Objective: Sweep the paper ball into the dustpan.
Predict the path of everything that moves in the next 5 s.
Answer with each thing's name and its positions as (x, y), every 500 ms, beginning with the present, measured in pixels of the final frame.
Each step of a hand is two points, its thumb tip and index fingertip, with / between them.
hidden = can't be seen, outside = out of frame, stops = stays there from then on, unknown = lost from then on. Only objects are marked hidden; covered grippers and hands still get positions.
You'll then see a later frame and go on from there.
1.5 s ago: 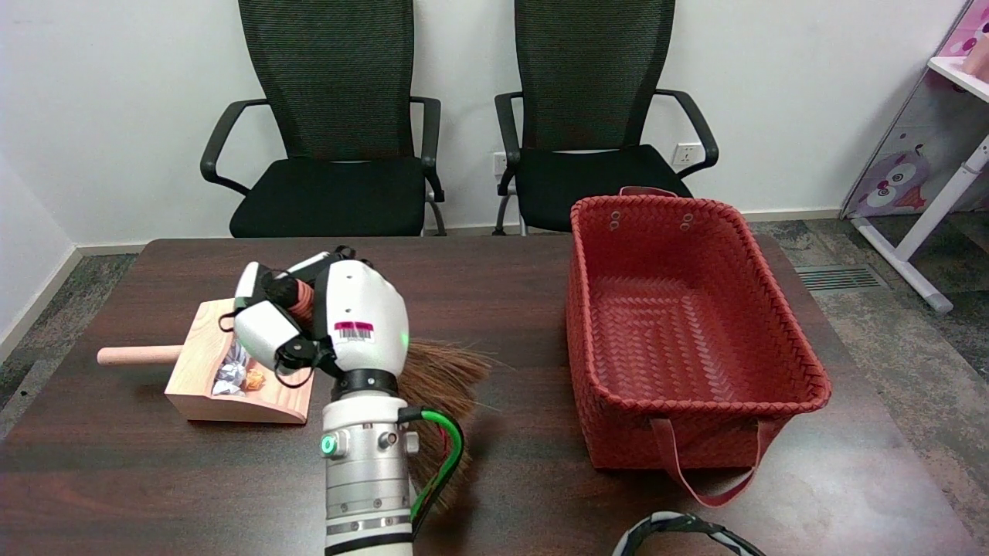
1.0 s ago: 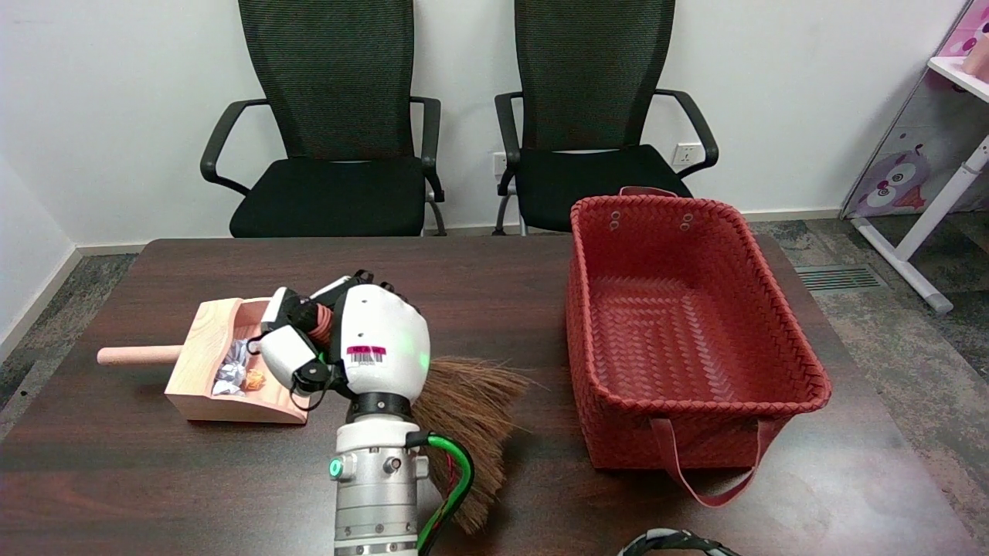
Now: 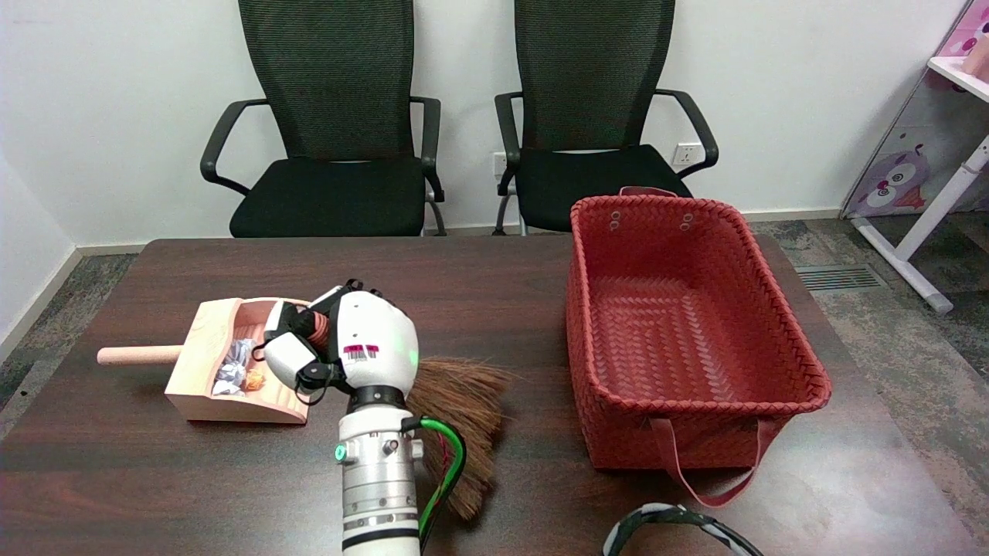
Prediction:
brown straw hand broom: (413, 405) (407, 392) (401, 379) (401, 361) (404, 339) (426, 321) (461, 344) (483, 389) (461, 407) (424, 397) (394, 372)
white five-fingered robot hand: (280, 306)/(298, 318) (282, 291)/(301, 305) (284, 276)/(303, 292) (289, 255)/(310, 273) (297, 231)/(319, 250) (319, 212)/(343, 233) (356, 221)/(378, 244) (377, 270)/(398, 289) (350, 298)/(370, 315) (312, 291)/(333, 308) (288, 262)/(309, 283)

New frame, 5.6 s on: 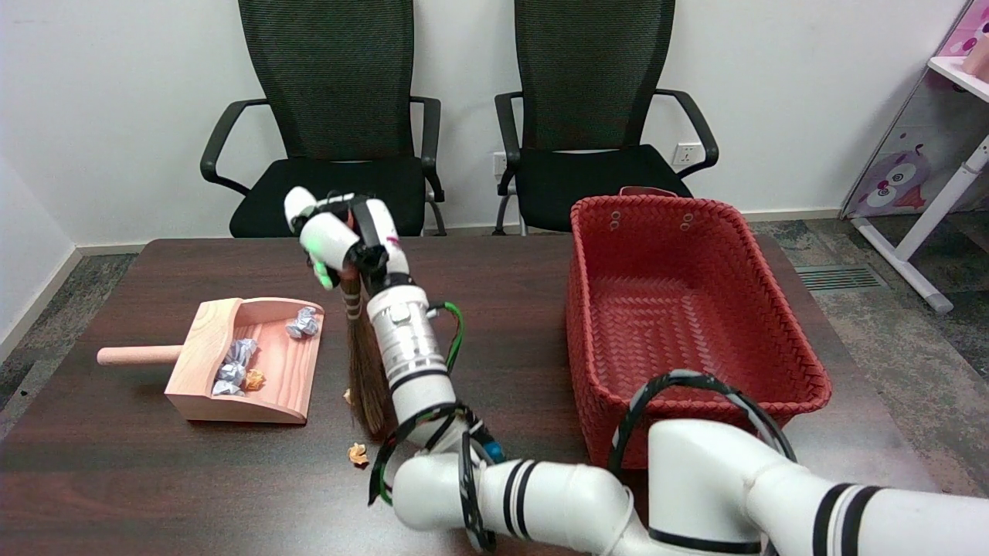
brown straw hand broom: (366, 334) (351, 304) (360, 301) (363, 327) (360, 363) (361, 395) (353, 407) (352, 411) (350, 408) (345, 403) (361, 372)
white five-fingered robot hand: (295, 195)/(309, 226) (302, 147)/(313, 183) (291, 149)/(308, 180) (267, 188)/(291, 215) (246, 236)/(271, 260) (234, 272)/(258, 293) (219, 287)/(243, 307) (224, 289)/(247, 309) (244, 280)/(262, 304) (269, 268)/(282, 298) (310, 229)/(316, 267)

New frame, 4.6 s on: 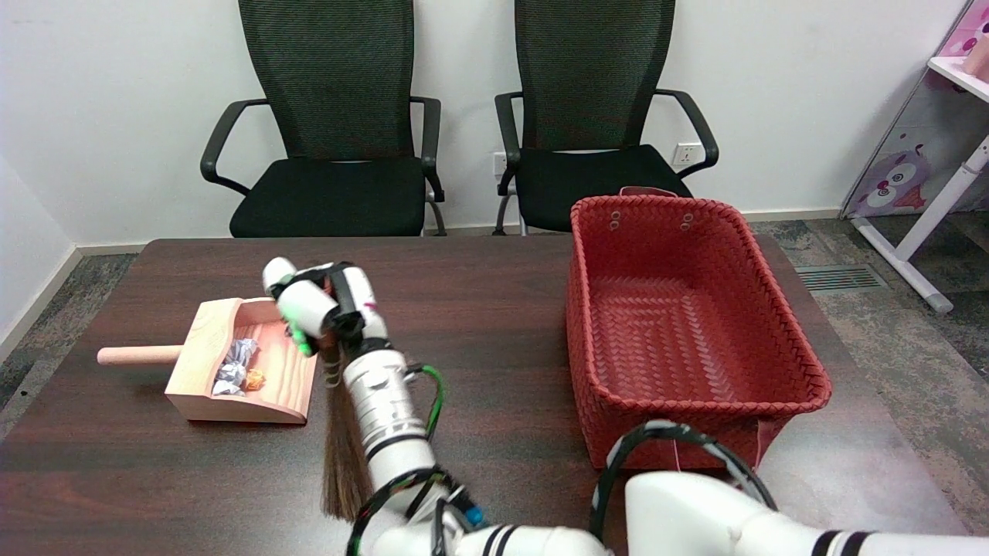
brown straw hand broom: (345, 402) (364, 364) (355, 343) (326, 334) (317, 317) (328, 342) (339, 366) (335, 388) (307, 403) (284, 400) (274, 371)
small orange paper ball: hidden (349, 369) hidden hidden hidden hidden hidden (292, 383) hidden hidden hidden
small orange paper ball: hidden (346, 400) (337, 400) (323, 400) (323, 400) (323, 400) (323, 400) (323, 400) hidden hidden hidden
white five-fingered robot hand: (274, 266)/(286, 297) (319, 220)/(323, 259) (340, 194)/(338, 234) (345, 181)/(338, 218) (351, 156)/(340, 195) (305, 198)/(307, 230) (259, 239)/(273, 266) (225, 264)/(244, 291) (212, 261)/(224, 296) (228, 243)/(233, 277) (260, 211)/(260, 244)

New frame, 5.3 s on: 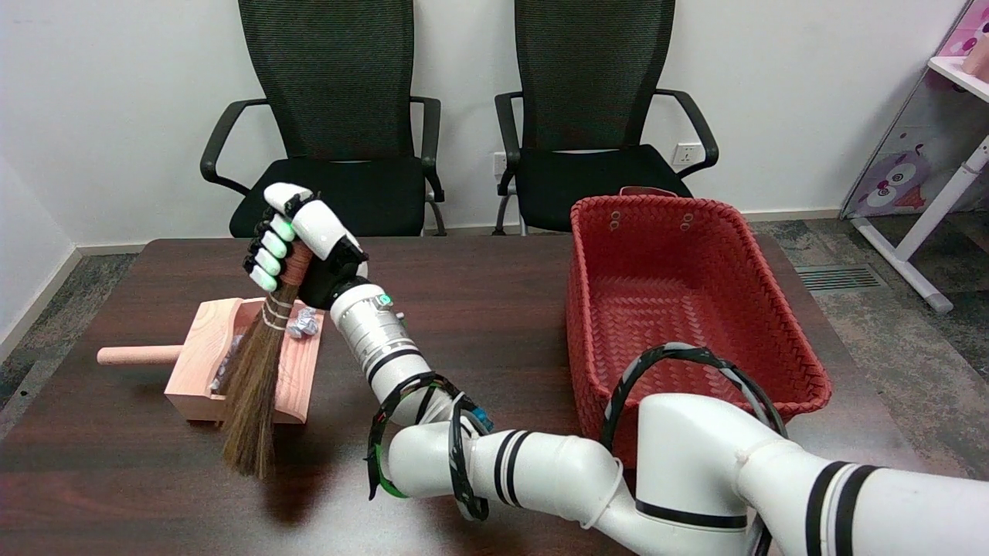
brown straw hand broom: (264, 358) (267, 344) (295, 323) (400, 269) (495, 230) (545, 222) (554, 218) (552, 222) (547, 235) (556, 258) (542, 272)
small orange paper ball: hidden hidden (238, 428) (238, 428) (246, 425) (242, 427) (263, 444) (408, 424) (426, 418) (416, 397) (416, 397)
white five-fingered robot hand: (274, 191)/(272, 222) (286, 172)/(282, 204) (307, 147)/(303, 184) (388, 99)/(388, 142) (487, 66)/(484, 111) (550, 66)/(545, 108) (567, 69)/(559, 110) (564, 73)/(557, 114) (556, 89)/(550, 127) (564, 114)/(558, 151) (538, 127)/(535, 166)
human hand: outside outside outside (105, 519)/(144, 488) (217, 469)/(248, 444) (230, 464)/(251, 424) (243, 459)/(249, 445) outside (263, 525)/(297, 491) (224, 533)/(263, 507) outside

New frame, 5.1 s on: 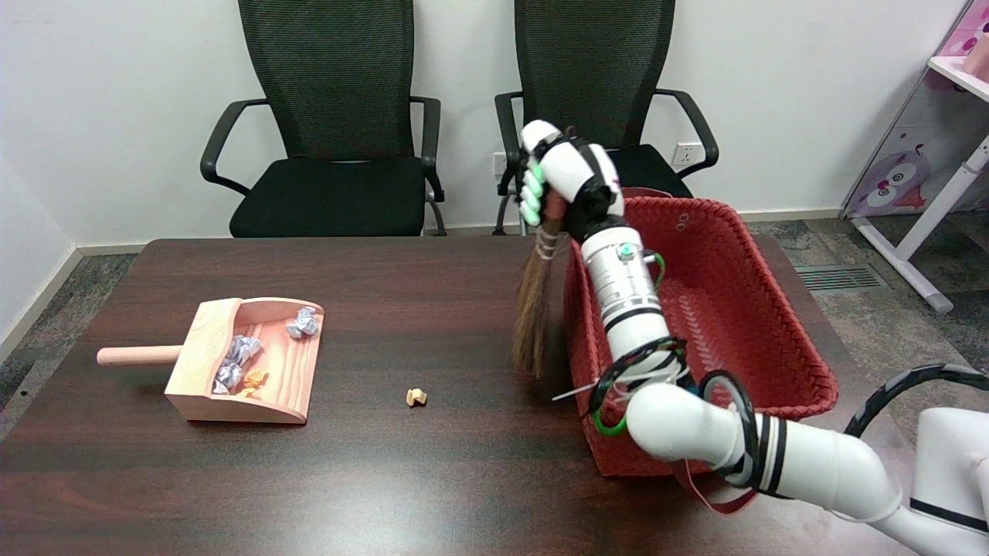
brown straw hand broom: (539, 275) (487, 339) (449, 381) (439, 381) (404, 367) (379, 366) (369, 372) (352, 365) (304, 340) (258, 334) (255, 307)
small orange paper ball: (416, 397) (416, 397) (416, 397) (416, 397) hidden hidden hidden hidden hidden (281, 402) (281, 402)
white five-fingered robot hand: (533, 130)/(530, 168) (442, 198)/(447, 237) (366, 251)/(380, 285) (320, 270)/(342, 292) (290, 259)/(311, 279) (264, 255)/(284, 278) (269, 255)/(281, 283) (275, 219)/(283, 255) (284, 187)/(283, 221) (284, 164)/(275, 195) (258, 133)/(255, 167)

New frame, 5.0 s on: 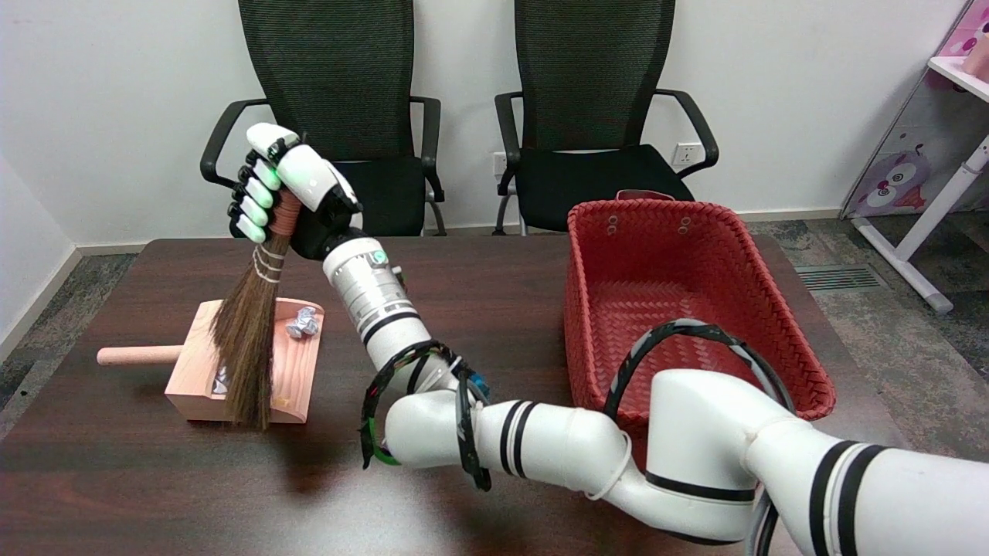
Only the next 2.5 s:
brown straw hand broom: (255, 307) (280, 281) (347, 252) (432, 230) (484, 232) (503, 226)
white five-fingered robot hand: (258, 133)/(255, 167) (241, 107)/(243, 145) (287, 74)/(292, 121) (374, 48)/(381, 98) (437, 51)/(441, 102) (459, 49)/(460, 98)

